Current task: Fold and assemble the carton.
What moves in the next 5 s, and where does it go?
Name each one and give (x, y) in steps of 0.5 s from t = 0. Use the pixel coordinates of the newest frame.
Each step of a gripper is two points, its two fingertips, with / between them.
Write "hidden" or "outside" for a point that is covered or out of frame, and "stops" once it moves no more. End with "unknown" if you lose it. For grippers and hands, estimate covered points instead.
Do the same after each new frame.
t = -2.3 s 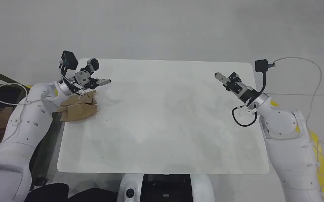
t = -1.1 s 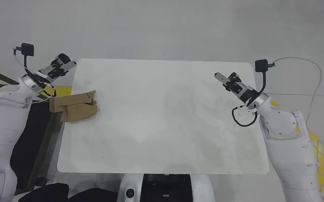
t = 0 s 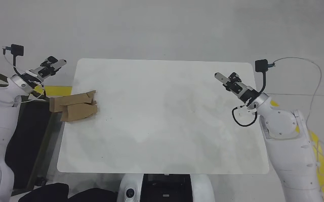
brown cardboard carton: (76, 106) (76, 106) (76, 106) (76, 106) (76, 105) (79, 98) (86, 79) (110, 71) (141, 82) (156, 92) (157, 93)
robot's left gripper: (58, 61)/(65, 61) (42, 78)/(50, 73) (39, 95)/(49, 88) (50, 106)/(62, 99) (53, 106)/(62, 99) (55, 91)/(55, 91) (56, 65)/(56, 65) (88, 56)/(88, 56) (126, 61)/(126, 61) (142, 70)/(142, 70) (142, 70)/(142, 70)

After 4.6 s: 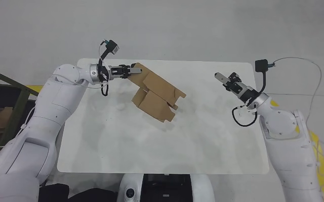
brown cardboard carton: (157, 93) (157, 93) (157, 93) (157, 93) (159, 96) (161, 106) (164, 115) (165, 118) (165, 116) (167, 104) (170, 83)
robot's left gripper: (142, 70)/(142, 70) (142, 70)/(142, 70) (142, 70)/(142, 70) (142, 70)/(142, 70) (145, 73)/(145, 72) (150, 82)/(150, 82) (158, 91)/(158, 91) (159, 93)/(159, 93) (159, 91)/(159, 90) (139, 70)/(135, 67) (135, 72)/(129, 68)
robot's right gripper: (215, 75)/(226, 75) (215, 75)/(226, 75) (215, 75)/(226, 75) (215, 75)/(226, 75) (199, 88)/(210, 85) (186, 106)/(194, 100) (181, 119)/(184, 111) (175, 122)/(177, 116) (172, 123)/(172, 123) (176, 109)/(176, 109) (175, 90)/(175, 90)

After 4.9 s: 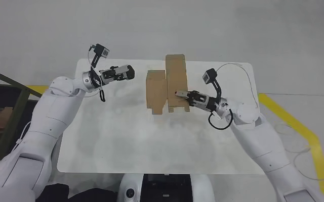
brown cardboard carton: (168, 86) (175, 73) (174, 73) (172, 74) (168, 72) (162, 87) (158, 103) (159, 115) (159, 119) stops
robot's left gripper: (134, 71)/(128, 68) (143, 74)/(135, 67) (154, 80)/(150, 73) (159, 80)/(157, 76) (154, 74)/(154, 74) (145, 82)/(145, 82) (146, 99)/(146, 99) (149, 110)/(149, 110) (151, 111)/(151, 111) stops
robot's right gripper: (175, 93)/(175, 93) (179, 82)/(179, 82) (174, 83)/(174, 83) (174, 83)/(174, 83) (174, 81)/(175, 88) (186, 83)/(189, 88) (193, 99)/(195, 95) (184, 108)/(186, 104) (179, 117)/(180, 113) (177, 122)/(177, 119) (177, 121)/(177, 121)

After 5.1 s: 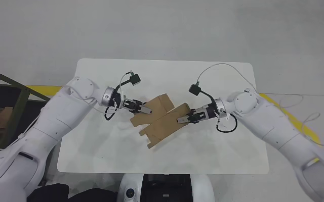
brown cardboard carton: (160, 120) (167, 107) (168, 99) (169, 100) (169, 102) (166, 104) (167, 103) (167, 102) (167, 102) (167, 102) (163, 103)
robot's left gripper: (152, 112)/(152, 112) (143, 98)/(141, 96) (141, 90)/(133, 86) (146, 92)/(140, 87) (148, 91)/(140, 87) (150, 91)/(143, 87) (151, 93)/(147, 89) (151, 95)/(149, 91) (152, 95)/(152, 92) stops
robot's right gripper: (177, 121)/(177, 121) (182, 111)/(182, 111) (181, 105)/(181, 105) (181, 108)/(181, 108) (181, 111)/(181, 111) (178, 113)/(178, 113) (178, 113)/(178, 113) (178, 112)/(178, 112) (178, 112)/(178, 112) (178, 113)/(178, 113) (190, 100)/(195, 102)

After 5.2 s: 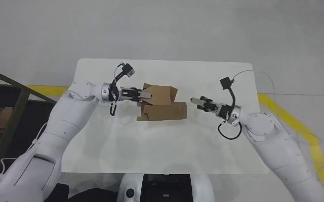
brown cardboard carton: (161, 104) (164, 109) (166, 111) (165, 110) (167, 110) (168, 109) (168, 109) (169, 109) (171, 108) (173, 108) (173, 108)
robot's left gripper: (153, 96)/(153, 96) (157, 102)/(157, 102) (159, 104)/(159, 104) (159, 103)/(159, 103) (158, 103)/(158, 103) (158, 103)/(158, 103) (158, 103)/(158, 103) (158, 103)/(156, 102) (158, 103)/(157, 102) (161, 103)/(160, 103) (155, 101)/(154, 101)
robot's right gripper: (192, 100)/(196, 101) (183, 107)/(180, 106) (181, 106)/(173, 109) (181, 102)/(170, 107) (176, 103)/(170, 107) (171, 102)/(167, 105) (167, 104)/(167, 104) (167, 102)/(167, 102) (166, 104)/(166, 104) (164, 107)/(164, 107) (171, 101)/(171, 101)

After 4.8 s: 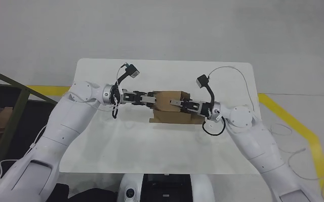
brown cardboard carton: (174, 108) (173, 110) (168, 113) (168, 112) (167, 113) (163, 120) (159, 125) (158, 126) (166, 115) (167, 114) (169, 113)
robot's left gripper: (157, 101)/(156, 100) (153, 98)/(152, 98) (152, 97)/(148, 96) (150, 98)/(143, 95) (152, 100)/(143, 98) (151, 98)/(143, 95) (154, 101)/(146, 99) (157, 104)/(150, 103) (153, 99)/(146, 98) (153, 101)/(145, 100) (157, 106)/(146, 106)
robot's right gripper: (170, 101)/(170, 101) (168, 107)/(168, 107) (166, 110)/(166, 110) (168, 105)/(168, 105) (167, 108)/(167, 108) (161, 119)/(161, 119) (156, 124)/(156, 124) (155, 125)/(155, 125) (164, 113)/(164, 113) (167, 109)/(167, 109) (163, 110)/(163, 110)

